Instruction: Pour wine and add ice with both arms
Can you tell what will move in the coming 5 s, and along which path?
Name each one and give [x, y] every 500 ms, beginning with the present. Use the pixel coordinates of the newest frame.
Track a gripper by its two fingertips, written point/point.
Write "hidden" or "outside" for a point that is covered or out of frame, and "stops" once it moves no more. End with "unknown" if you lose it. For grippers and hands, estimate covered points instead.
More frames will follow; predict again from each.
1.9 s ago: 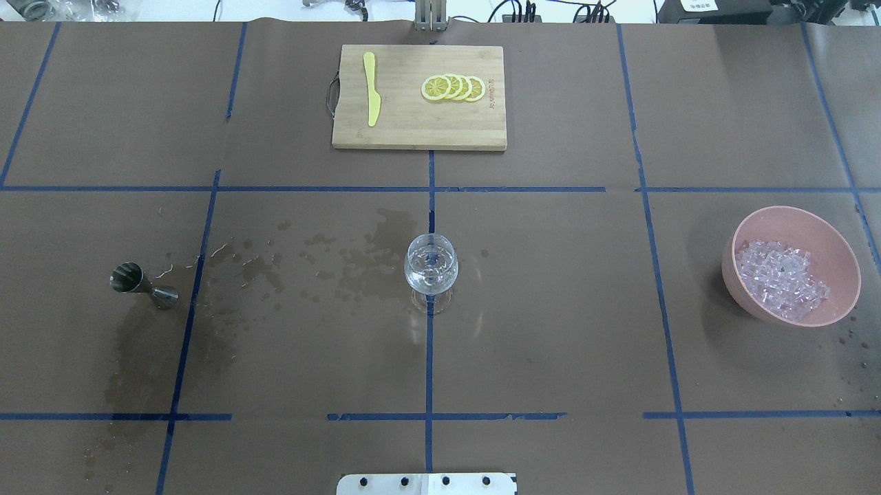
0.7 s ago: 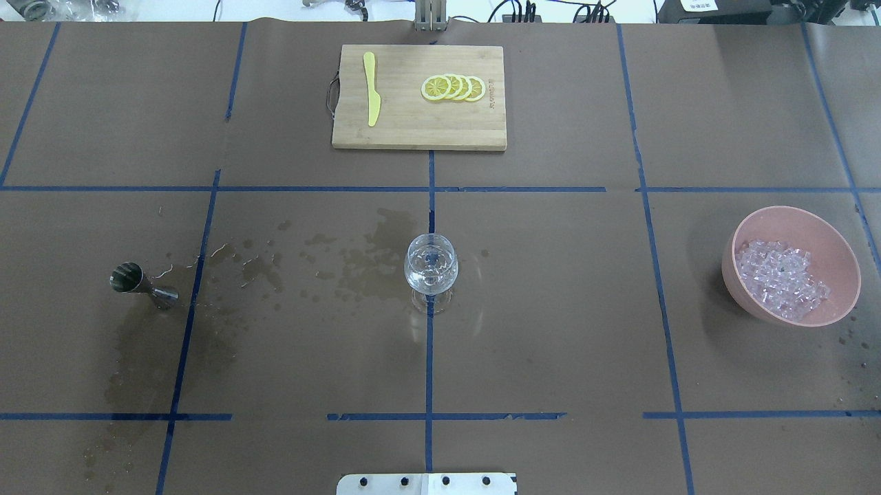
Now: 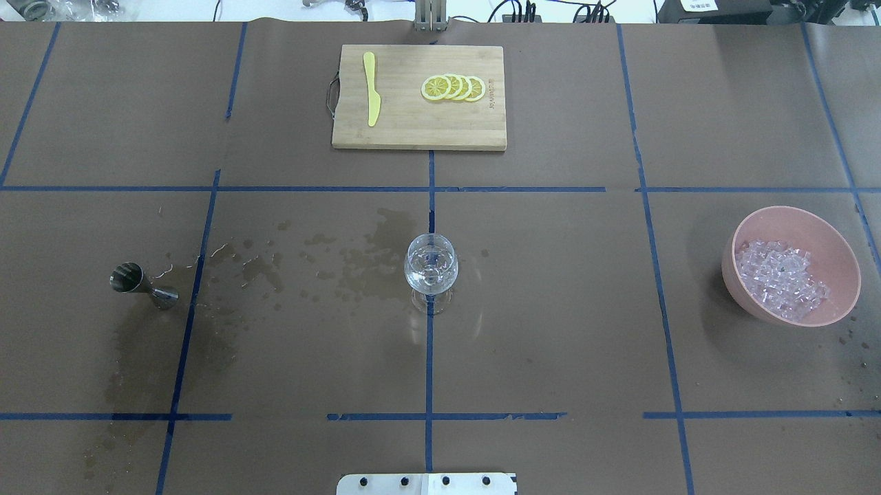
robot's left gripper: outside outside outside/[32, 164] [57, 204]/[105, 214] [64, 257]/[116, 264] [70, 279]/[125, 284] [78, 290]/[133, 297] [89, 293]/[144, 299] [103, 295]/[157, 301] [116, 299]/[169, 306] [120, 293]/[172, 299]

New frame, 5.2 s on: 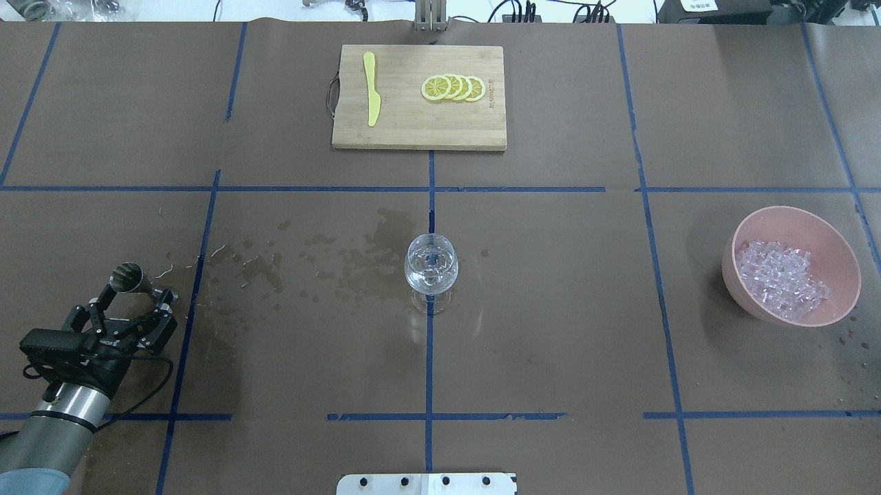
steel jigger: [143, 286] [143, 286] [143, 286] [143, 286] [140, 285] [144, 274] [157, 260] [225, 234] [297, 207] [334, 199] [348, 202]
robot's left gripper: [115, 287]/[168, 293] [111, 283]/[164, 288] [117, 282]/[164, 287] [129, 281]/[164, 284] [145, 281]/[157, 282] [149, 271]/[161, 272] [168, 256]/[180, 258] [229, 226]/[242, 229] [300, 201]/[314, 205] [338, 195]/[352, 199] [342, 195]/[356, 202]

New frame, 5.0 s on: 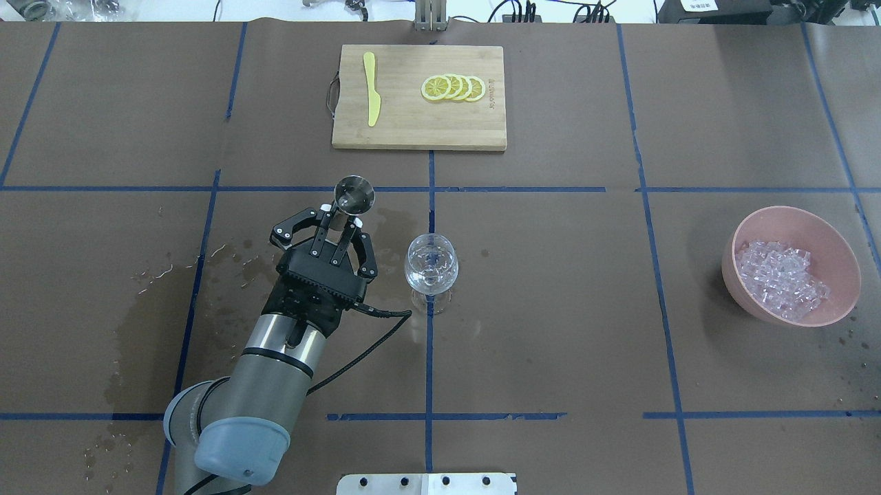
steel jigger: [348, 202] [373, 216] [385, 225] [382, 225] [376, 223] [371, 221] [369, 221] [370, 205] [316, 190] [199, 214] [100, 241]
robot's left gripper: [342, 196]/[356, 202] [361, 212]/[373, 220] [375, 212]/[385, 222] [377, 214]/[384, 224] [371, 208]/[375, 217] [364, 203]/[366, 212] [370, 203]/[370, 212] [373, 189]/[376, 198] [303, 163]/[314, 172] [194, 200]/[208, 208] [103, 236]/[116, 242]

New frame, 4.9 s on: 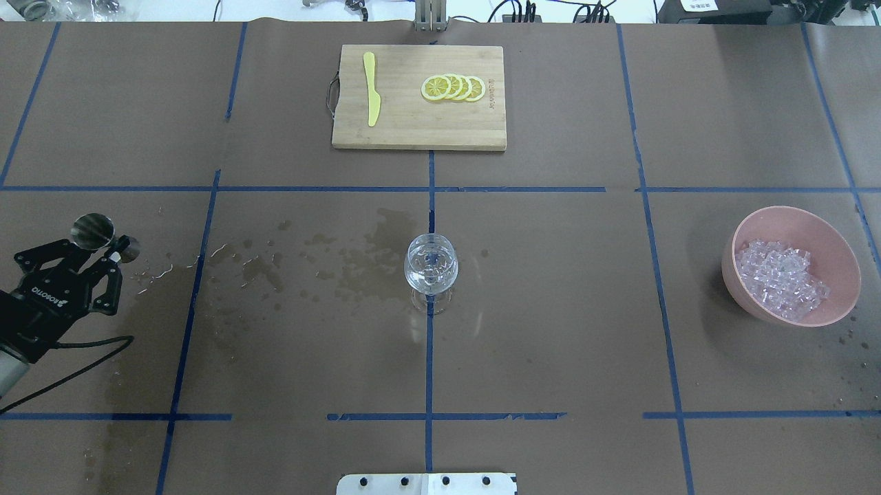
steel jigger: [103, 238] [92, 250] [99, 255] [106, 261] [115, 271] [125, 282] [127, 285] [127, 287] stops
robot's left gripper: [114, 230]/[127, 238] [104, 245]/[115, 249] [109, 250]/[120, 253] [121, 260]/[132, 263] [132, 273]/[142, 277] [136, 280]/[146, 283] [137, 282]/[147, 285] [136, 284]/[147, 287] [128, 283]/[153, 291] [115, 286]/[160, 300] [103, 309]/[146, 329]

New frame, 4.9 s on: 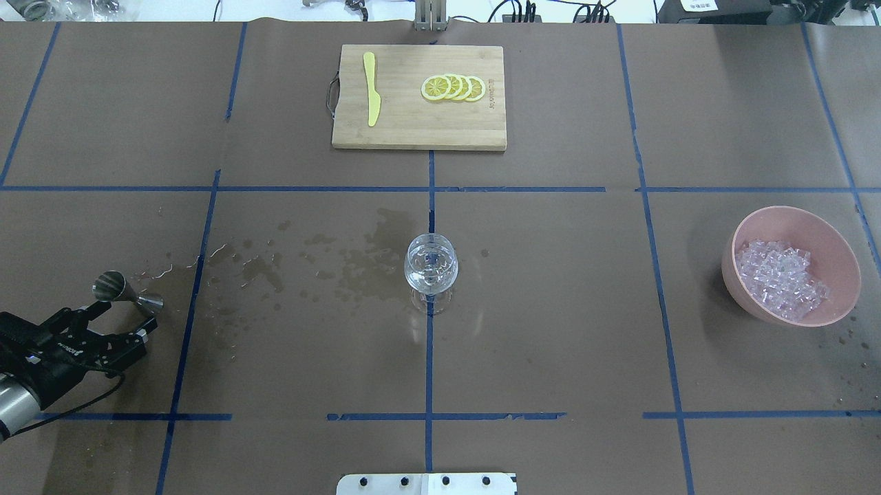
clear ice cube: [785, 268] [785, 268] [785, 268] [785, 268] [785, 268] [785, 268] [785, 268] [786, 269] [785, 256] [746, 224] [615, 214]
robot's left gripper: [111, 302]/[154, 320] [75, 339]/[116, 363] [23, 358]/[63, 386] outside/[15, 339] outside/[7, 282] outside/[8, 265] outside/[5, 264] outside/[4, 263] outside/[5, 262] outside/[8, 257] outside
robot's right gripper: outside outside [870, 159]/outside [816, 199]/[865, 194] [798, 249]/[848, 246] [777, 256]/[828, 257] [768, 261]/[816, 263] [774, 266]/[803, 267] [779, 258]/[791, 259] [743, 209]/[754, 211] [599, 203]/[611, 208]

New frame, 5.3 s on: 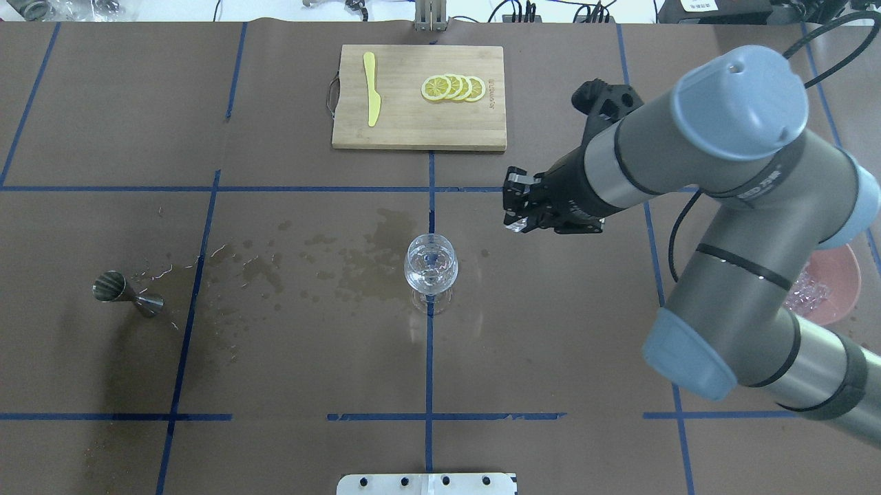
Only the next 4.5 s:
clear ice cube: [515, 226] [447, 254] [430, 260] stops
robot's right gripper: [513, 218]/[526, 224] [439, 250]/[453, 256] [426, 252]/[440, 258] [419, 249]/[433, 255] [410, 242]/[453, 260] [484, 221]/[537, 244] [630, 189]/[687, 206] [805, 172]/[866, 170] outside outside

